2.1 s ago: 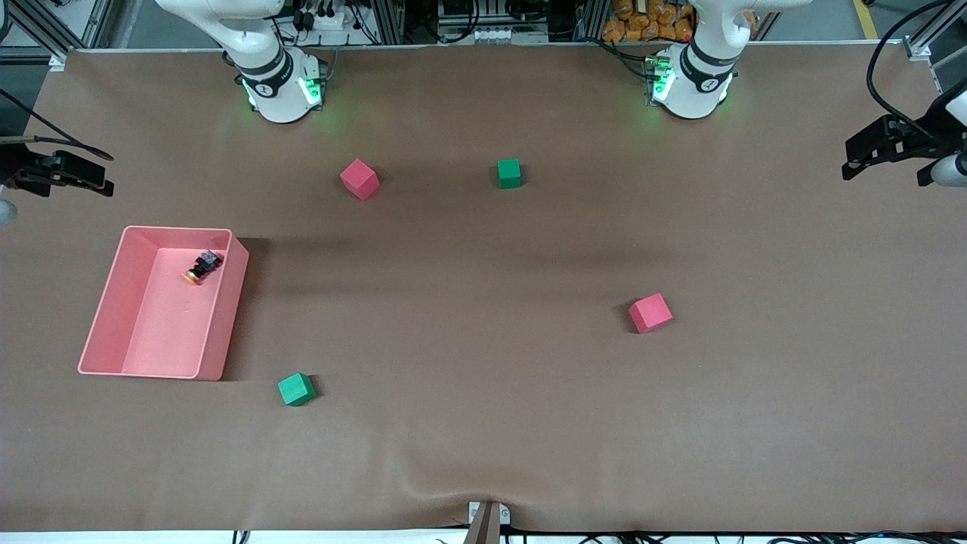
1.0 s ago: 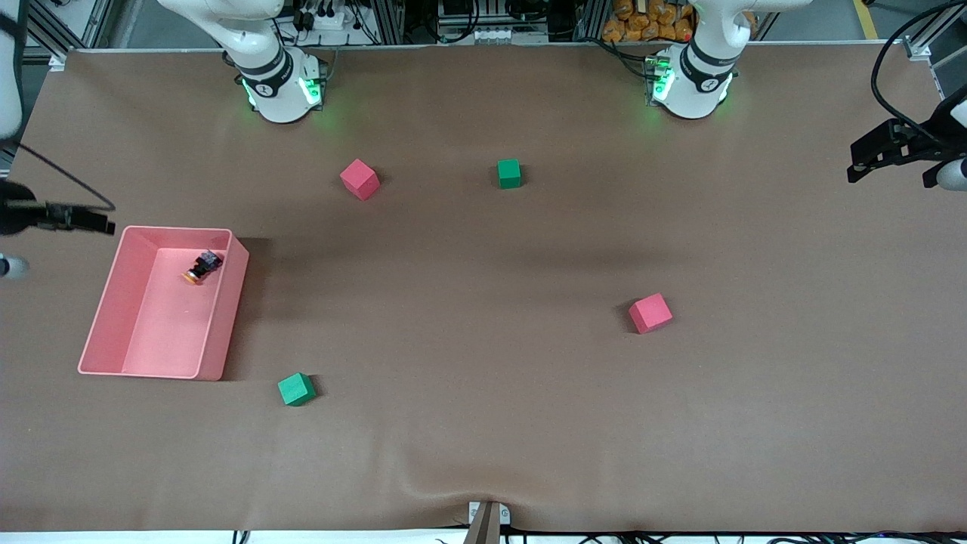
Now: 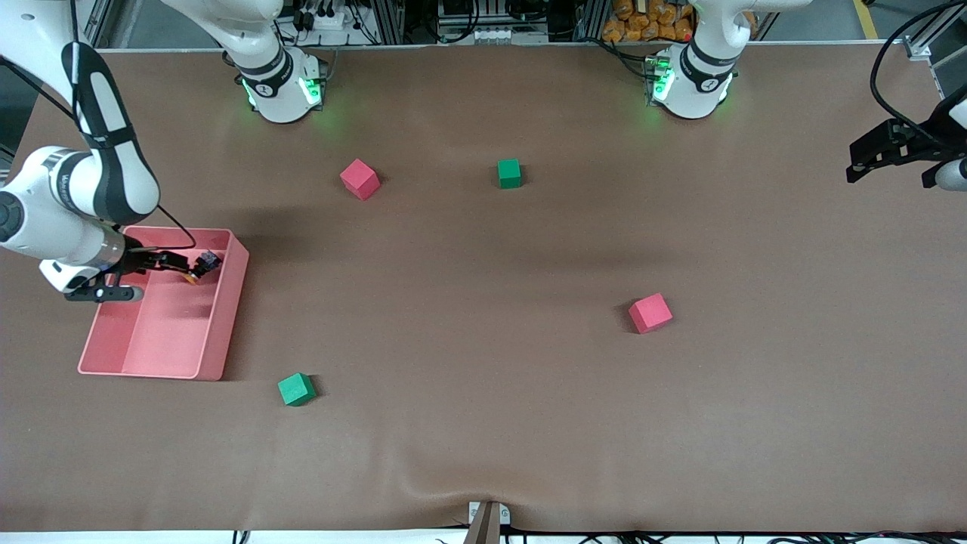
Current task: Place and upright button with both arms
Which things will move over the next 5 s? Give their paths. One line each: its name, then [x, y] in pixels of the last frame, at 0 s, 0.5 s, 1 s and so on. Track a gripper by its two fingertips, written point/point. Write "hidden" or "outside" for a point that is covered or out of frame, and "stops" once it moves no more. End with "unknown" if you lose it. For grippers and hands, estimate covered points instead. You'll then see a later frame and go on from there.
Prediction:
black push button with orange cap: [202, 266] [202, 266] [202, 266] [202, 266] [201, 266] [196, 267] [175, 267] [158, 268] [207, 272] [294, 273] [388, 271]
robot's right gripper: [144, 270]/[184, 269] [164, 262]/[201, 261] [175, 263]/[212, 263] [179, 261]/[215, 263] [187, 261]/[216, 263] [194, 262]/[212, 264] [169, 261]/[189, 262] [149, 261]/[170, 257] [202, 274]/[223, 262] [289, 277]/[308, 260] [384, 276]/[402, 259]

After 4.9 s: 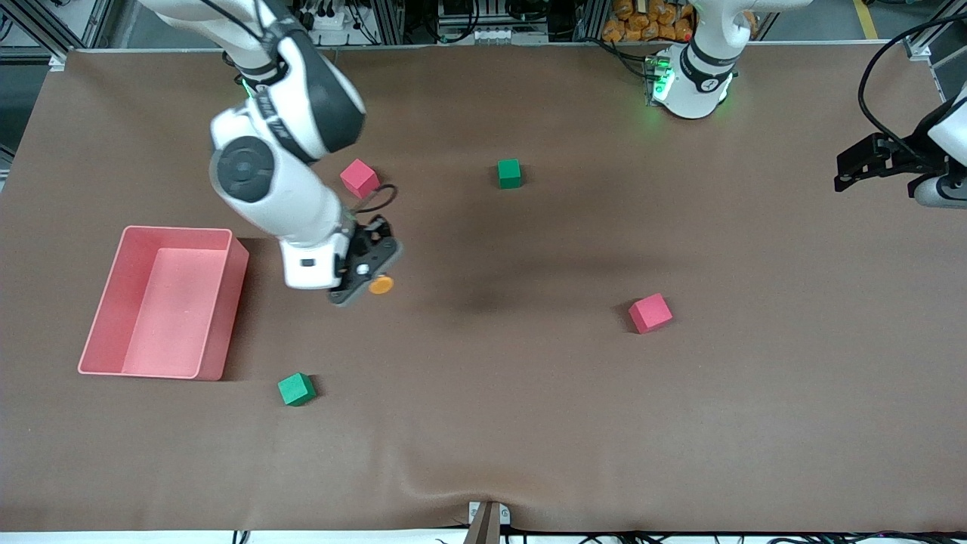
black push button with orange cap: [378, 270] [425, 274] [472, 277] [517, 280] [517, 280] [517, 280] [517, 280] [517, 280] [517, 280] [517, 280] hidden
robot's left gripper: [839, 187]/[910, 191] [837, 190]/[906, 194] [835, 191]/[904, 195] [828, 192]/[897, 198] [804, 197]/[871, 205] [792, 201]/[858, 210] [781, 205]/[846, 214] [723, 230]/[784, 236] [642, 257]/[696, 257] [554, 271]/[602, 269] [497, 276]/[538, 270]
robot's right gripper: [365, 276]/[384, 259] [432, 269]/[451, 255] [479, 277]/[499, 267] [506, 280]/[525, 274] [507, 281]/[526, 276] [504, 281]/[526, 275] [485, 279]/[525, 271] [430, 284]/[475, 277] [357, 285]/[403, 273] [254, 262]/[303, 248] [178, 219]/[231, 210]

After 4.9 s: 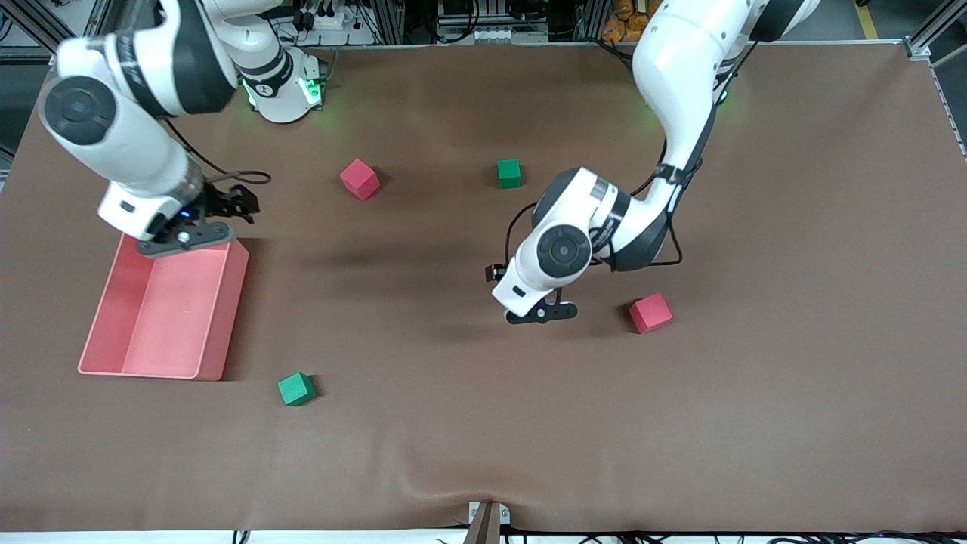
robot's left gripper: [500, 276]/[542, 271] [496, 274]/[535, 270] [495, 272]/[533, 268] [500, 273]/[534, 269] [502, 272]/[533, 269] [503, 272]/[532, 269] [507, 272]/[528, 269] [509, 277]/[526, 275] [508, 284]/[526, 282] [493, 273]/[510, 267] [476, 265]/[492, 255]
robot's right gripper: [195, 229]/[246, 218] [129, 214]/[184, 207] [69, 198]/[135, 191] [57, 196]/[120, 192] [59, 187]/[121, 189] [56, 185]/[118, 187] [62, 185]/[124, 186] [63, 184]/[125, 185] [68, 178]/[128, 179] [70, 174]/[130, 175] [76, 174]/[136, 174]

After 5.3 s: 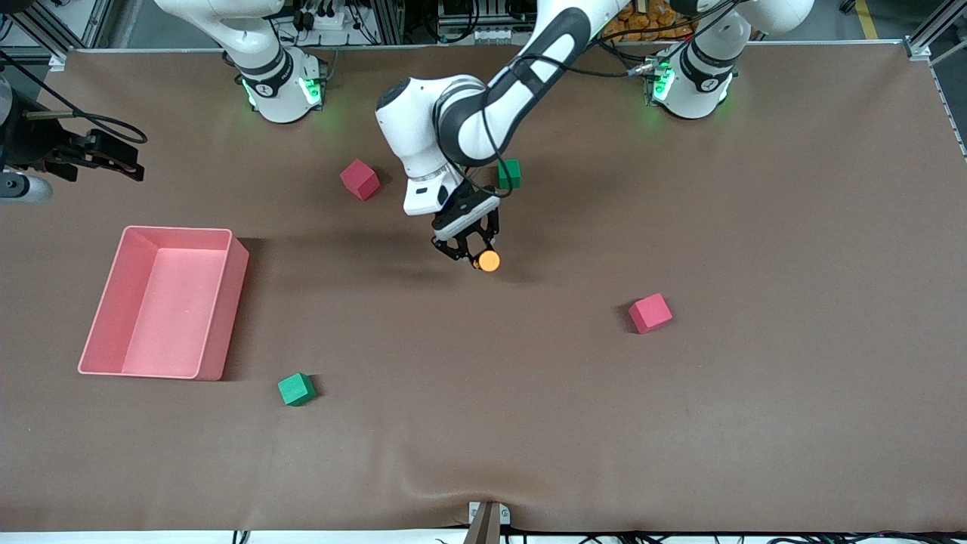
robot's left gripper: [476, 265]/[491, 254] [480, 269]/[494, 259] [480, 274]/[493, 265] [483, 276]/[497, 266] [487, 275]/[500, 266] [482, 275]/[502, 262] [474, 272]/[497, 258] [451, 229]/[474, 213] [452, 219]/[480, 202] [489, 230]/[524, 214] [586, 266]/[628, 254]

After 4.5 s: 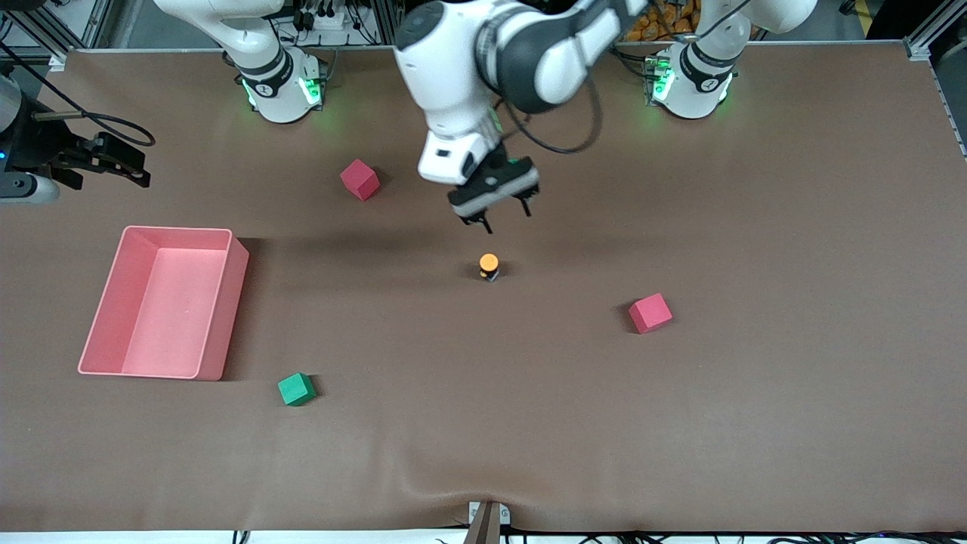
robot's left gripper: [492, 231]/[527, 215] [590, 266]/[632, 254] [686, 275]/[733, 268] [770, 272]/[819, 268] [774, 271]/[823, 267] [770, 268]/[835, 268] [806, 268]/[872, 265] [840, 235]/[909, 228] [841, 189]/[911, 181] [852, 171]/[924, 166] [847, 186]/[917, 182]

